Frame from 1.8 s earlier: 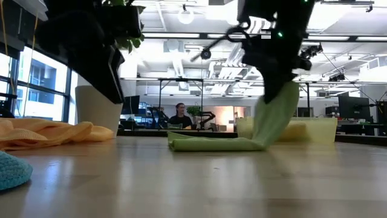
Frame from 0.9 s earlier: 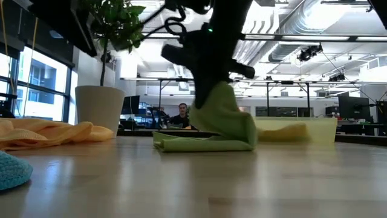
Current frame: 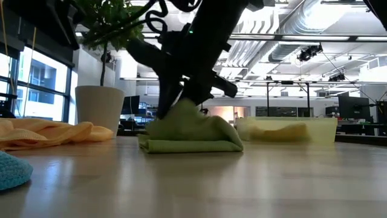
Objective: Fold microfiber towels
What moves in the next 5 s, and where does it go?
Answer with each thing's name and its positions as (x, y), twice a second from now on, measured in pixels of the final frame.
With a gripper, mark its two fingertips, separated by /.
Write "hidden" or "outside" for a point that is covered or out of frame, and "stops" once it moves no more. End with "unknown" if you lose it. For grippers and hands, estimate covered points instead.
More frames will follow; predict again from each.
green microfiber towel: (190, 131) (191, 136) (195, 141) (195, 141) (195, 141) (195, 141) (198, 141) (205, 140) (243, 134) (288, 123) (284, 116)
robot's left gripper: (75, 37)/(67, 34) (55, 27)/(43, 21) (36, 17)/(21, 7) (42, 17)/(31, 7) (48, 16)/(40, 7) (53, 14)/(45, 4) (55, 12)/(48, 2) (61, 11)/(53, 2) (60, 11)/(52, 3) (66, 14)/(60, 6) (79, 24)/(76, 18)
robot's right gripper: (160, 117)/(171, 119) (185, 98)/(195, 96) (211, 144)/(217, 140) (255, 96)/(258, 89) (233, 103)/(240, 107) (211, 125)/(225, 133) (208, 144)/(222, 150) (218, 147)/(219, 147) (248, 130)/(248, 130) (280, 108)/(279, 107) (267, 102)/(267, 102)

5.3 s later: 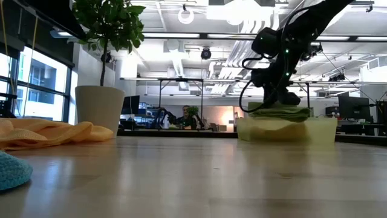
green microfiber towel: (280, 113) (277, 119) (274, 124) stops
orange microfiber towel: (47, 133) (47, 133) (47, 133) (47, 133) (47, 133) (51, 134) (58, 136) (70, 137) (105, 140) (162, 141) (191, 141)
blue microfiber towel: (12, 170) (12, 170) (12, 170) (12, 170) (12, 170) (12, 171) (11, 173) (10, 175) hidden (36, 142) (36, 142)
robot's left gripper: (85, 27)/(82, 23) (90, 32)/(88, 28) (94, 36)/(94, 33) (83, 48)/(84, 43) (53, 81)/(52, 83) (28, 90)/(27, 93) (31, 127)/(34, 129) (72, 134)/(74, 134) (127, 136)/(130, 136) (182, 137)/(186, 138) (224, 113)/(229, 112)
robot's right gripper: (265, 107)/(265, 107) (259, 117)/(259, 117) (262, 106)/(261, 100) (238, 103)/(241, 100) (227, 88)/(229, 93) (235, 70)/(234, 76) (233, 67)/(233, 73) (230, 62)/(230, 69) (229, 62)/(229, 68) (238, 85)/(234, 86) (284, 122)/(275, 120)

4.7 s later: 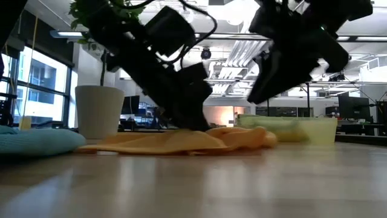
orange microfiber towel: (184, 142) (193, 141) (192, 141) (188, 141) (186, 141) (187, 141) (189, 129) (194, 101) (193, 77) (191, 72) (192, 73)
robot's left gripper: (204, 131)/(209, 132) (233, 110)/(237, 107) (198, 116)/(194, 112) (136, 139)/(129, 143) (112, 132)/(101, 135) (97, 145)/(86, 149) (99, 133)/(98, 134) (128, 42)/(128, 42) outside outside outside
robot's right gripper: (253, 102)/(248, 100) (283, 122)/(273, 119) (276, 144)/(265, 137) (274, 144)/(274, 143) (275, 144)/(275, 144) (276, 144)/(276, 144) (276, 126)/(276, 126) (277, 70)/(277, 70) (263, 18)/(263, 18) (253, 2)/(253, 2) (253, 12)/(253, 12)

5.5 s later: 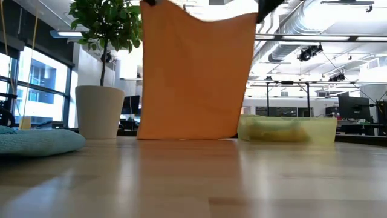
orange microfiber towel: (193, 74) (207, 98) (206, 109) (201, 119) (198, 130) (200, 136) (201, 139) (202, 141) (205, 144) (216, 150) (216, 154)
robot's left gripper: outside (131, 48)/(131, 48) (107, 54)/(107, 53) (133, 76)/(133, 77) (134, 101)/(134, 101) (144, 112)/(144, 112) (139, 111)/(138, 115) (138, 107)/(135, 111) (146, 131)/(143, 134) (136, 147)/(132, 146) (131, 84)/(126, 80)
robot's right gripper: (258, 22)/(258, 22) (325, 86)/(325, 86) (357, 84)/(357, 84) (272, 93)/(272, 93) (254, 111)/(254, 111) (249, 128)/(249, 128) (249, 128)/(247, 123) (250, 145)/(249, 143) (270, 153)/(266, 150) (298, 126)/(294, 123) (311, 118)/(313, 118)

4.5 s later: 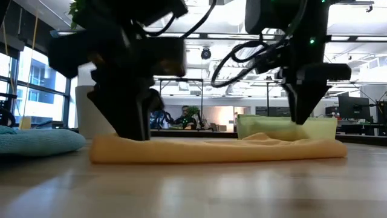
orange microfiber towel: (216, 150) (216, 154) (216, 154) (217, 154) (217, 154) (253, 153) (296, 134) (292, 136) (287, 138) (280, 140) (276, 143)
robot's left gripper: (136, 147)/(132, 146) (131, 84)/(126, 80) (70, 14)/(61, 8) outside outside outside outside outside outside outside outside
robot's right gripper: (298, 126)/(294, 123) (311, 118)/(313, 118) (282, 128)/(292, 137) (280, 149)/(292, 155) (283, 155)/(287, 156) (304, 150)/(305, 150) (318, 95)/(318, 95) (305, 102)/(305, 102) (260, 113)/(260, 113) (233, 122)/(233, 122) (220, 118)/(234, 115)

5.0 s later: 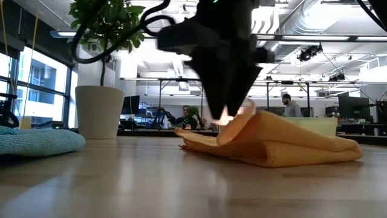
orange microfiber towel: (276, 143) (276, 143) (273, 143) (269, 143) (265, 143) (261, 142) (257, 141) stops
robot's right gripper: (216, 120)/(230, 118) (257, 104)/(261, 96) (287, 144)/(287, 135) (194, 117)/(201, 112) (254, 118)/(260, 113) (298, 161)/(304, 152) (298, 126)/(296, 116) (308, 107)/(314, 107) (295, 132)/(315, 141) (281, 146)/(297, 152) (284, 147)/(285, 147)

